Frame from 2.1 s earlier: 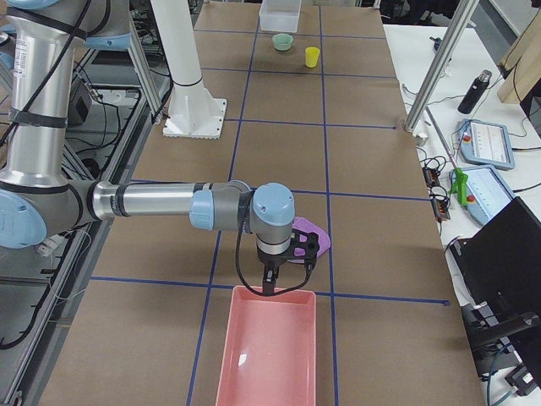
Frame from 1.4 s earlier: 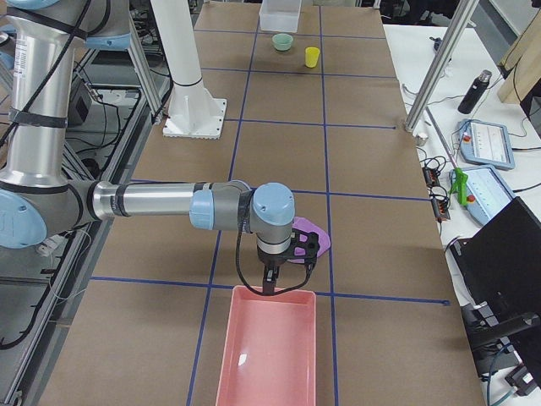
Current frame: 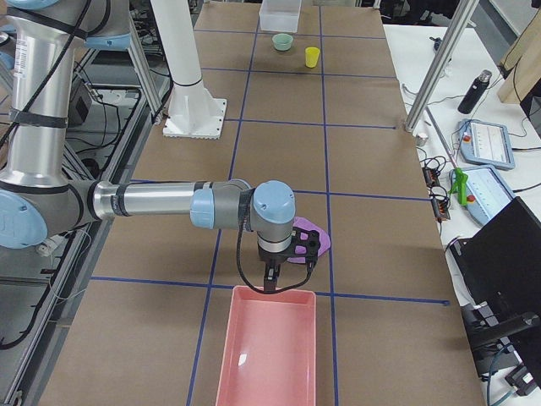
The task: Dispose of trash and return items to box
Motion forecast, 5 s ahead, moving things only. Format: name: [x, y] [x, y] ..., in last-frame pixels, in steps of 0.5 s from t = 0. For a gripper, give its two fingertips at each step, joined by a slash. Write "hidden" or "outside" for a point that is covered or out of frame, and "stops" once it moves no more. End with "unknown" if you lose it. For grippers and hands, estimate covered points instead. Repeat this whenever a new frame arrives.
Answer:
pale green bowl: [282, 41] [282, 41] [282, 41] [282, 41] [282, 41] [282, 42] [281, 42] [282, 39] [285, 26] [288, 11] [288, 5]
robot's left gripper: outside/[313, 3] [310, 13]/[312, 18] [300, 28]/[301, 34] [291, 31]/[292, 38] [287, 35]/[287, 42] [283, 39]/[283, 46] [281, 43]/[281, 45] [280, 42]/[280, 42] [285, 31]/[285, 31] [291, 15]/[291, 15] outside
robot's right gripper: [277, 258]/[272, 288] [278, 257]/[273, 287] [278, 257]/[273, 287] [278, 257]/[273, 287] [278, 256]/[273, 286] [278, 256]/[273, 286] [278, 256]/[273, 286] [278, 256]/[273, 286] [282, 249]/[279, 278] [299, 227]/[297, 254] [307, 211]/[304, 236]

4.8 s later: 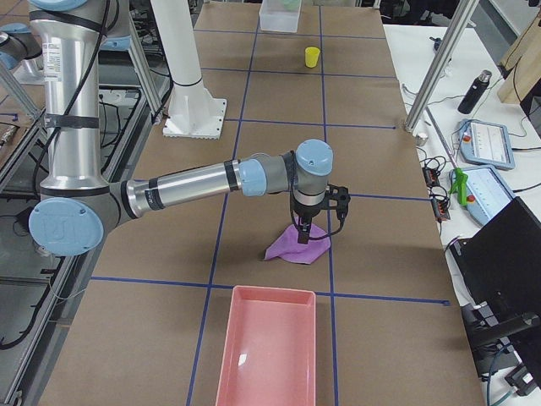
purple cloth: [299, 243] [299, 243] [299, 243] [299, 243] [299, 243] [299, 243] [299, 243] [299, 243] [300, 242] [308, 237] [316, 232]
pale green bowl: [289, 3] [288, 7] [286, 12] [285, 17] stops
robot's left gripper: [290, 4]/[290, 4] outside [285, 4]/[285, 4] [284, 10]/[284, 11] [288, 6]/[287, 11] outside/[296, 1] outside outside outside outside/[311, 3] [308, 19]/[311, 23]
robot's right gripper: [305, 216]/[302, 242] [306, 208]/[304, 233] [306, 205]/[303, 229] [306, 205]/[304, 228] [308, 205]/[306, 227] [310, 205]/[309, 225] [305, 208]/[305, 227] [300, 218]/[300, 234] [301, 231]/[301, 232] [314, 226]/[314, 227] [320, 218]/[320, 219]

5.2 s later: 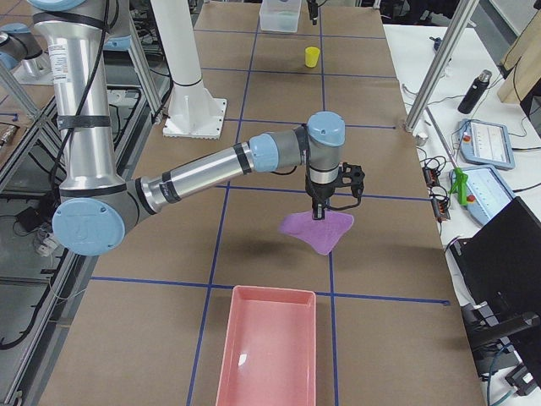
purple cloth: [319, 230] [310, 243] [301, 256] [295, 265] [291, 272] [287, 279] [272, 322] [266, 346] [266, 354] [267, 363] [267, 365]
yellow cup: [312, 57] [312, 57] [312, 57] [312, 56] [311, 55] [310, 53] [320, 32] hidden hidden hidden hidden
robot's left gripper: [311, 24]/[314, 29] [316, 36]/[319, 42] [314, 46]/[317, 52] [312, 50]/[315, 56] [312, 56]/[312, 57] [309, 53]/[309, 53] [318, 36]/[318, 36] [326, 4]/[326, 4] outside outside outside
robot's right gripper: [318, 218]/[318, 220] [311, 226]/[311, 227] [300, 245]/[300, 246] [294, 252]/[294, 253] [293, 254]/[293, 256] [285, 268]/[285, 269] [263, 311]/[263, 313] [260, 353]/[261, 356] [265, 336]/[267, 365] [286, 293]/[285, 328] [296, 257]/[294, 289]

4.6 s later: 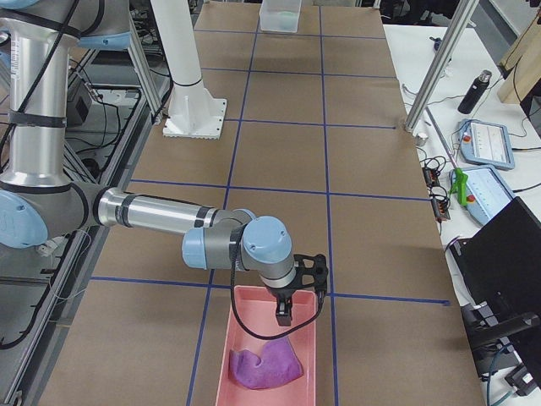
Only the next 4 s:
robot's left gripper: outside outside outside outside outside outside outside outside outside/[307, 1]
robot's right gripper: [290, 285]/[289, 319] [296, 249]/[294, 280] [299, 236]/[297, 266] [299, 234]/[298, 264] [300, 233]/[298, 263] [298, 235]/[296, 265] [289, 246]/[284, 276] [287, 244]/[279, 273] [287, 242]/[279, 272]

